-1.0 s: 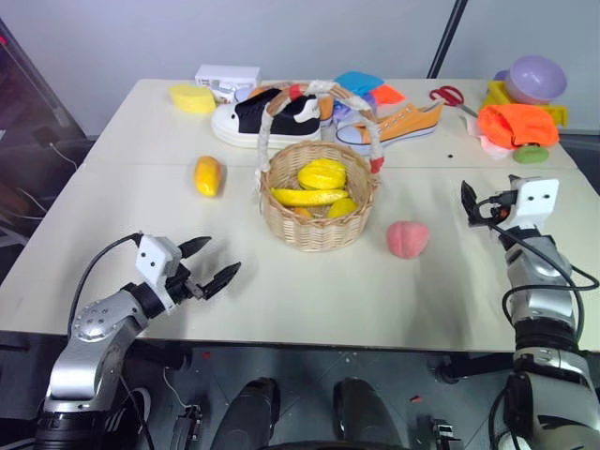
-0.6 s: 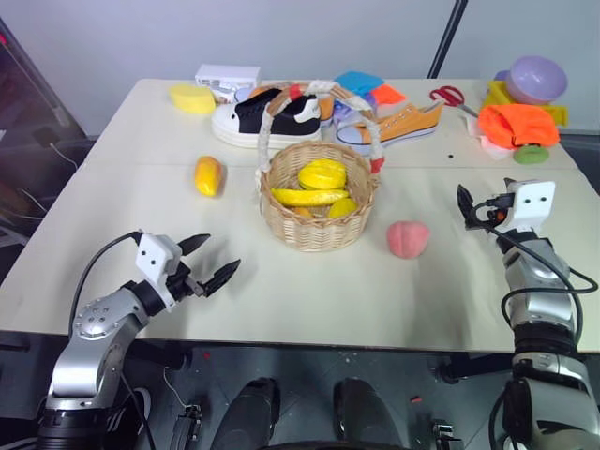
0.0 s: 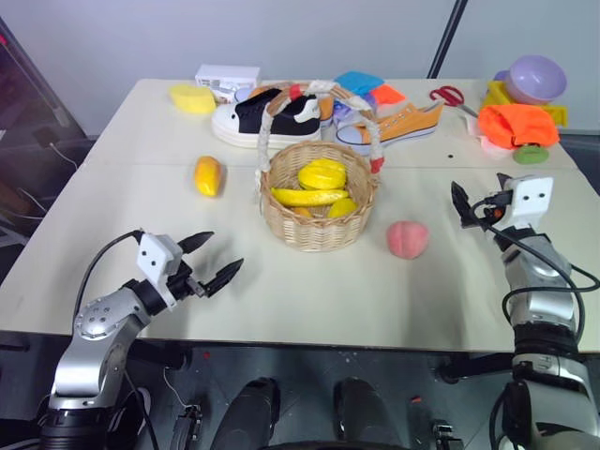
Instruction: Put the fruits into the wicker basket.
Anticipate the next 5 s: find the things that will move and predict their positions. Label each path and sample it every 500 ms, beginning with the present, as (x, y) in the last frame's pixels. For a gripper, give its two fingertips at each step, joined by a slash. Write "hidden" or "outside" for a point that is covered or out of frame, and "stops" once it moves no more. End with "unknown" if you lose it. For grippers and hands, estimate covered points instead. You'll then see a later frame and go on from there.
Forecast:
pink peach: (408, 239) (408, 239) (408, 239) (408, 239) (408, 239) (388, 195) (318, 161) (319, 181) (321, 196) stops
left gripper: (215, 232)/(244, 259) (235, 247)/(256, 286) (248, 243)/(267, 282) (249, 246)/(268, 286) (247, 250)/(266, 291) (229, 222)/(254, 258) (217, 216)/(247, 246) (189, 192)/(227, 206) (163, 160)/(208, 161) (176, 165)/(214, 166) (188, 170)/(221, 171)
right gripper: (452, 181)/(497, 172) (421, 222)/(454, 200) (403, 241)/(434, 220) (391, 237)/(419, 221) (390, 238)/(415, 224) (368, 200)/(398, 175) (299, 167)/(326, 142) (328, 205)/(354, 170) (348, 238)/(373, 194) (344, 228)/(370, 184) (340, 219)/(368, 174)

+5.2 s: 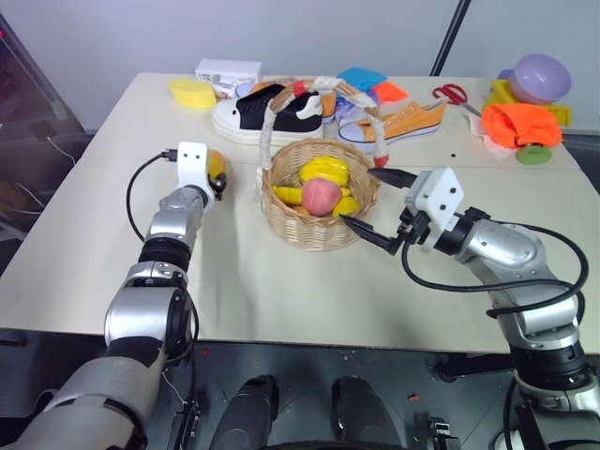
pink peach: (321, 196) (321, 196) (321, 196) (321, 196) (321, 196) (320, 194) (320, 188) (411, 190) (502, 191) (498, 201) (495, 203)
yellow-orange mango: (211, 170) (208, 181) (266, 174) (300, 173) (294, 182) (295, 179) (299, 173) (387, 175) (475, 176) (476, 182) (474, 185)
wicker basket: (318, 186) (318, 186) (318, 186) (318, 186) (318, 186) (319, 184) (322, 176) (414, 178) (507, 179) (507, 190) (504, 194)
left gripper: (193, 172)/(223, 173) (191, 182)/(220, 192) (249, 172)/(277, 188) (273, 163)/(303, 184) (236, 179)/(269, 206) (192, 204)/(227, 233) (199, 202)/(234, 232) (245, 201)/(271, 233) (291, 199)/(308, 235) (289, 203)/(307, 239) (272, 201)/(294, 235)
right gripper: (338, 215)/(367, 170) (352, 209)/(383, 169) (369, 201)/(403, 166) (373, 185)/(411, 157) (365, 170)/(406, 149) (357, 164)/(391, 149) (369, 156)/(385, 155) (478, 168)/(492, 165) (586, 180)/(598, 176) (570, 192)/(598, 190) (511, 202)/(563, 195)

